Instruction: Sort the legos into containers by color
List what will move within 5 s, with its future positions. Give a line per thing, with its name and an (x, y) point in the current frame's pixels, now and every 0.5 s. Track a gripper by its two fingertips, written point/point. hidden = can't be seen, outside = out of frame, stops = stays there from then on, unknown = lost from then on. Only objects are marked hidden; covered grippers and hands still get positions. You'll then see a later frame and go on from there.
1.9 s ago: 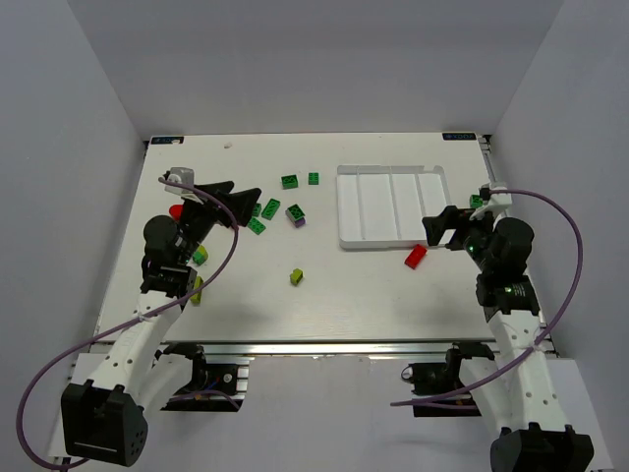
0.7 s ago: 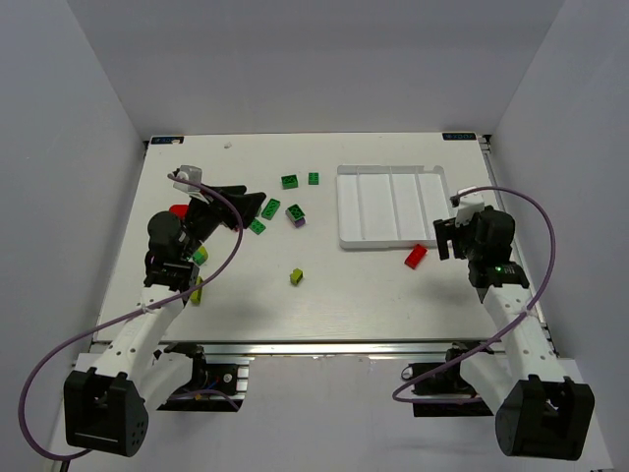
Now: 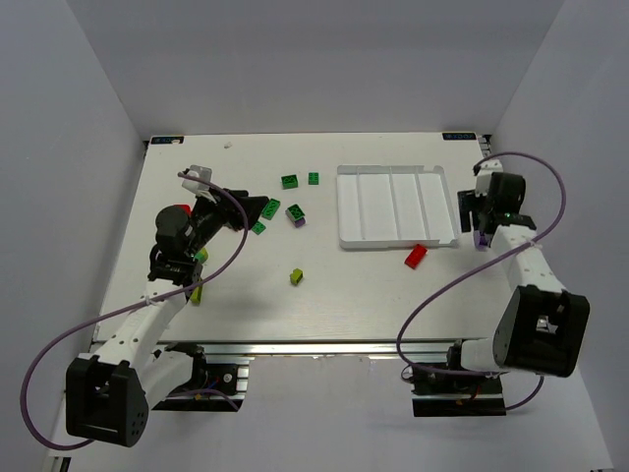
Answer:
purple rectangular brick: (483, 238) (483, 238) (483, 238) (483, 238) (483, 238) (464, 213) (426, 188) (379, 178) (345, 174) (350, 190) (353, 194)
robot's left gripper: (249, 192)/(268, 198) (253, 194)/(272, 200) (255, 195)/(274, 203) (256, 196)/(275, 203) (257, 196)/(276, 203) (259, 196)/(277, 203) (278, 203)/(295, 212) (280, 201)/(297, 207) (279, 203)/(297, 206) (281, 203)/(299, 206) (288, 205)/(291, 205)
robot's right gripper: (469, 222)/(499, 218) (468, 226)/(497, 223) (477, 230)/(503, 228) (474, 237)/(495, 236) (478, 238)/(490, 237) (475, 216)/(487, 215) (388, 211)/(394, 205) (352, 199)/(359, 193) (346, 180)/(353, 175) (345, 185)/(358, 178) (354, 176)/(370, 167)

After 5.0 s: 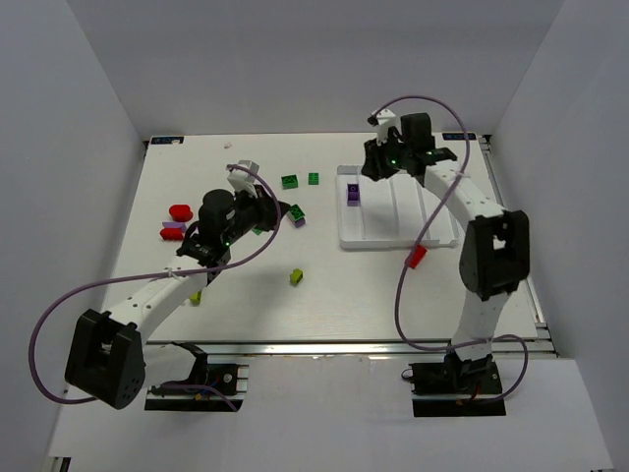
green rectangular brick: (295, 211) (295, 211) (295, 211) (295, 211) hidden hidden (318, 221) (326, 243) (330, 249) stops
purple rounded brick: (298, 220) (298, 220) (298, 220) (298, 220) (298, 220) (296, 217) (321, 221) (336, 245) (340, 251) stops
robot's left gripper: (290, 205)/(290, 205) (289, 218)/(289, 219) (279, 211)/(299, 212) (285, 212)/(308, 211) (285, 216)/(307, 216) (290, 216)/(301, 216) (307, 224)/(318, 227) (328, 251)/(331, 261) (331, 250)/(333, 262) stops
robot's right gripper: (361, 172)/(368, 167) (422, 192)/(428, 189) (429, 203)/(449, 196) (418, 206)/(437, 197) (416, 206)/(435, 197) (414, 208)/(434, 199) (379, 228)/(386, 219) (354, 253)/(351, 232) (346, 265)/(342, 243) (339, 265)/(335, 246) (338, 261)/(336, 251)

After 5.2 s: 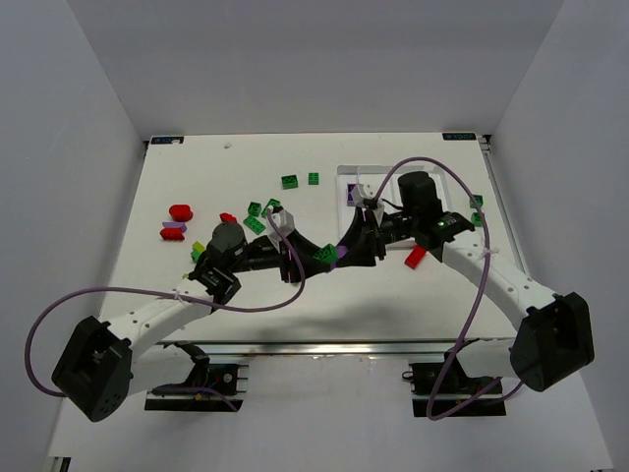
green rectangular brick: (326, 255) (310, 232) (305, 226) (304, 225) (324, 212) hidden hidden (379, 202) stops
purple rounded brick: (338, 255) (341, 251) (347, 234) (349, 227) stops
robot's left gripper: (327, 253)/(330, 265) (312, 230)/(317, 242) (305, 223)/(312, 234) (304, 224)/(311, 234) (316, 222)/(322, 229) (370, 198)/(380, 201) (371, 195)/(387, 199) (361, 200)/(361, 200) (299, 209)/(324, 221) (278, 215)/(307, 226) (273, 215)/(303, 221)
robot's right gripper: (336, 263)/(333, 252) (341, 255)/(341, 246) (348, 220)/(354, 213) (345, 216)/(357, 204) (391, 174)/(391, 174) (421, 165)/(421, 165) (433, 165)/(435, 164) (428, 177)/(452, 161) (465, 176)/(494, 172) (465, 195)/(489, 192) (470, 195)/(493, 192)

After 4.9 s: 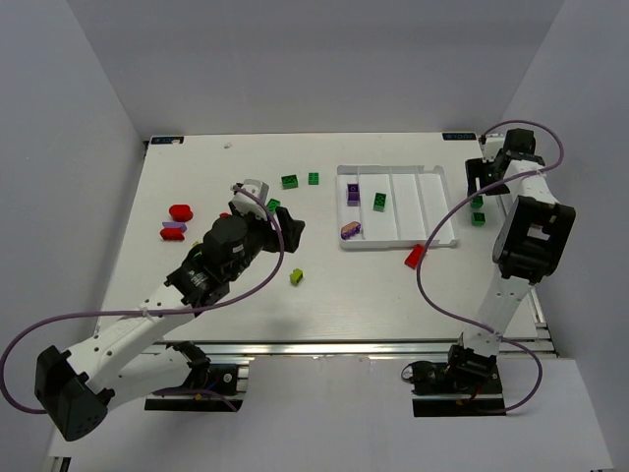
green square brick: (476, 202) hidden hidden hidden hidden (375, 220) stops
robot's right gripper: (469, 196)/(493, 193) (468, 201)/(488, 199) (471, 202)/(481, 201) (430, 177)/(439, 173) (377, 205)/(384, 201) (373, 214)/(385, 209) (439, 202)/(457, 198) (465, 216)/(484, 214) (468, 222)/(485, 220) (473, 220)/(483, 219) (411, 192)/(419, 187)

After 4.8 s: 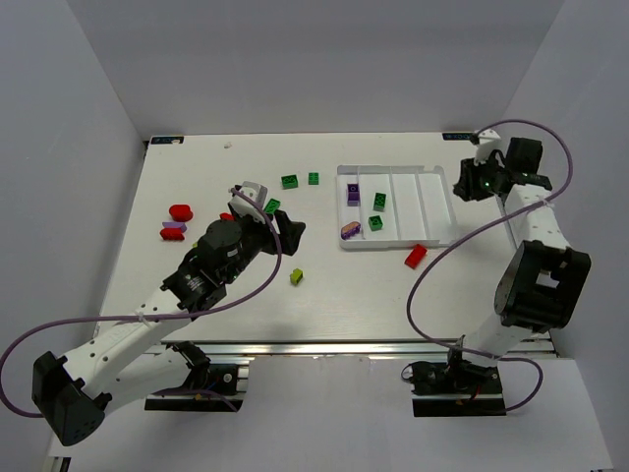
robot's left gripper: (275, 215)/(304, 223) (273, 215)/(303, 224) (274, 217)/(304, 225) (282, 221)/(299, 227) (289, 242)/(301, 247) (281, 257)/(308, 259) (272, 269)/(299, 262) (278, 281)/(304, 275) (283, 277)/(309, 274) (283, 277)/(306, 276) (284, 272)/(304, 275)
robot's right gripper: (453, 191)/(463, 188) (378, 202)/(385, 197) (380, 213)/(392, 205) (378, 200)/(398, 183) (388, 237)/(394, 224) (387, 232)/(402, 212) (391, 228)/(412, 204) stops

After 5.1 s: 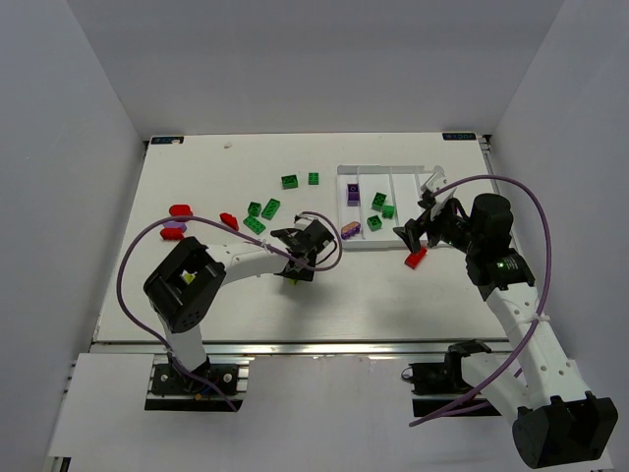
small lime brick: (296, 276) (296, 278) (303, 274) hidden hidden (409, 218) (409, 217) hidden hidden (409, 217) (409, 217)
robot's left gripper: (285, 272)/(302, 275) (292, 274)/(300, 277) (319, 256)/(327, 258) (383, 219)/(390, 222) (412, 205)/(419, 208) (408, 199)/(423, 204) (346, 196)/(347, 196) (209, 240)/(238, 226) (189, 258)/(218, 247) (189, 250)/(219, 245) (190, 247)/(219, 250)
robot's right gripper: (394, 227)/(417, 203) (394, 227)/(417, 203) (411, 210)/(411, 210) (430, 197)/(430, 197) (434, 194)/(434, 194) (434, 194)/(434, 194) (412, 209)/(430, 196) (381, 250)/(395, 219) (381, 252)/(395, 221) (383, 248)/(397, 217) (383, 247)/(398, 215)

